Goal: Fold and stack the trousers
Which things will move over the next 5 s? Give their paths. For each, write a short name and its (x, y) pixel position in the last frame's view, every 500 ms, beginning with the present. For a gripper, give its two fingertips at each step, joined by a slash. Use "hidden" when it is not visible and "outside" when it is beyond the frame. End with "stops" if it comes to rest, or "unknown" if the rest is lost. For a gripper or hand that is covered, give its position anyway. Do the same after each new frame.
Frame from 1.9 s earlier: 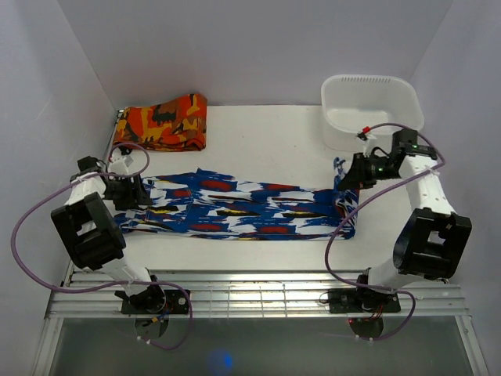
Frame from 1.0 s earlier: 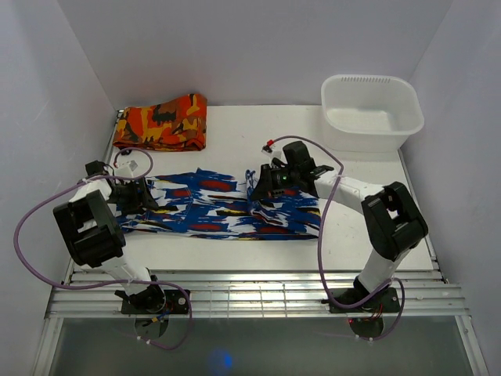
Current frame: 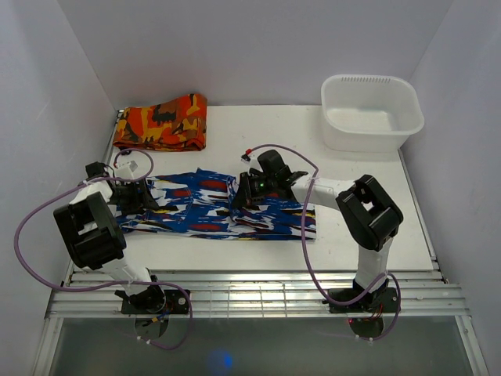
blue patterned trousers: (219, 207) (218, 207) (218, 207) (218, 207) (220, 206) (222, 205) (219, 204) (227, 203) (247, 200) (253, 196) (239, 196)
robot's left gripper: (143, 211)/(158, 207) (143, 211)/(158, 207) (144, 188)/(160, 186) (233, 197)/(239, 198) (240, 200)/(247, 196) (218, 172)/(228, 172) (139, 180)/(151, 172) (120, 204)/(134, 198) (155, 209)/(162, 206) (176, 201)/(176, 201) (180, 203)/(180, 203)
robot's right gripper: (231, 206)/(231, 206) (226, 208)/(227, 208) (225, 193)/(233, 190) (278, 228)/(282, 228) (290, 226)/(294, 230) (320, 202)/(329, 203) (309, 212)/(315, 214) (322, 209)/(322, 209) (344, 190)/(345, 190) (317, 171)/(317, 171) (253, 168)/(253, 168)

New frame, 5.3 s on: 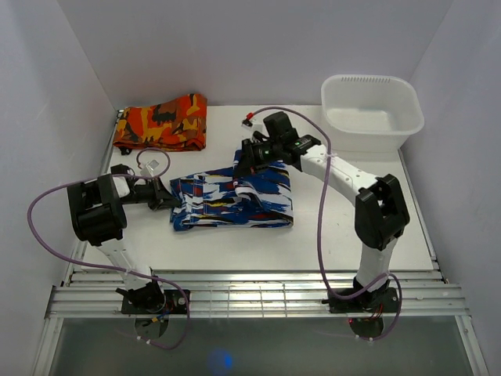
robot's left gripper: (181, 204)/(181, 204) (185, 205)/(185, 205) (188, 207)/(188, 207) (188, 207)/(188, 207) (188, 207)/(188, 207) (154, 201)/(160, 196) (184, 190)/(189, 191) (194, 215)/(196, 210) (184, 185)/(187, 183) (187, 181)/(190, 177) (161, 171)/(173, 175)
robot's right gripper: (233, 175)/(234, 175) (203, 178)/(203, 178) (194, 193)/(194, 193) (186, 200)/(186, 200) (183, 204)/(183, 204) (174, 205)/(181, 203) (221, 179)/(227, 171) (247, 227)/(254, 227) (241, 186)/(246, 183) (246, 176)/(252, 175) (247, 175)/(255, 165)

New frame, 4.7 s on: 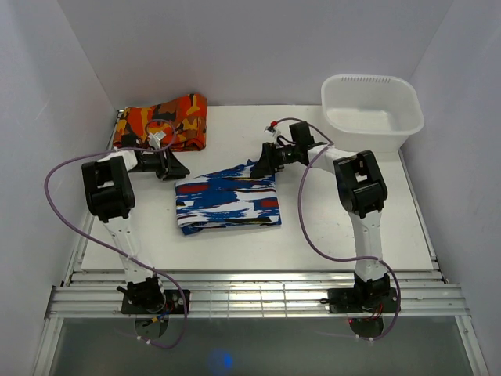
blue patterned trousers: (229, 200) (229, 200) (228, 198) (228, 196) (227, 193) (227, 194) (227, 195) (227, 194) (229, 190) stops
robot's left gripper: (185, 175)/(189, 172) (157, 177)/(172, 191) (190, 212)/(197, 235) (185, 209)/(189, 221) (183, 196)/(184, 200) (184, 208)/(185, 215) (176, 177)/(197, 192) (151, 195)/(170, 190) (158, 208)/(172, 198) (160, 204)/(173, 194) (160, 204)/(173, 194)
robot's right gripper: (250, 175)/(257, 174) (239, 187)/(246, 173) (256, 196)/(270, 188) (258, 196)/(270, 188) (259, 196)/(270, 188) (261, 197)/(270, 188) (253, 187)/(262, 173) (205, 231)/(207, 210) (205, 215)/(207, 204) (199, 206)/(205, 185) (203, 210)/(207, 194)

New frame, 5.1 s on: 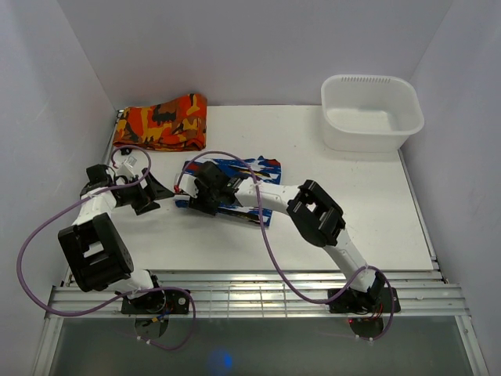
blue patterned trousers: (230, 189) (233, 189) (233, 195) (233, 196) (234, 199) (234, 199) (233, 197) (232, 199) (230, 200) (217, 165) (192, 123)
robot's left gripper: (160, 204)/(173, 194) (168, 211)/(177, 197) (179, 209)/(183, 193) (187, 213)/(194, 196) (194, 210)/(197, 203) (194, 206)/(194, 205) (190, 207)/(195, 197) (191, 219)/(197, 208) (192, 215)/(194, 211) (174, 163)/(178, 162) (147, 118)/(152, 117)
robot's right gripper: (203, 210)/(207, 194) (207, 202)/(208, 200) (213, 213)/(213, 211) (211, 209)/(211, 207) (212, 210)/(213, 208) (249, 201)/(256, 191) (277, 215)/(288, 217) (270, 216)/(276, 220) (268, 222)/(269, 222) (251, 163)/(251, 163) (222, 118)/(222, 117)

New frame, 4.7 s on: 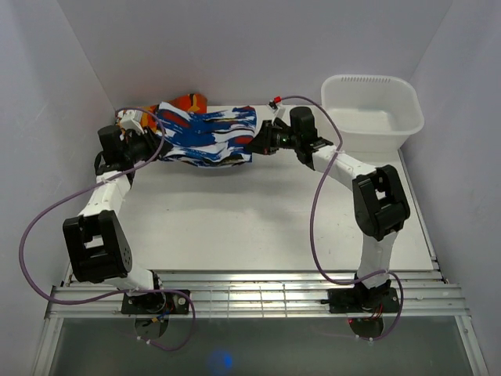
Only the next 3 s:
blue patterned trousers: (207, 136) (179, 112) (165, 113) (160, 116) stops
robot's left gripper: (168, 146)/(172, 145) (142, 119)/(147, 118) (125, 127)/(130, 125) (119, 122)/(124, 121) (92, 122)/(112, 117) (103, 138)/(127, 137) (172, 177)/(192, 180)
robot's right gripper: (245, 148)/(245, 148) (215, 117)/(216, 116) (195, 131)/(196, 131) (207, 129)/(223, 119) (228, 106)/(245, 91) (291, 136)/(308, 127) (329, 194)/(347, 189)

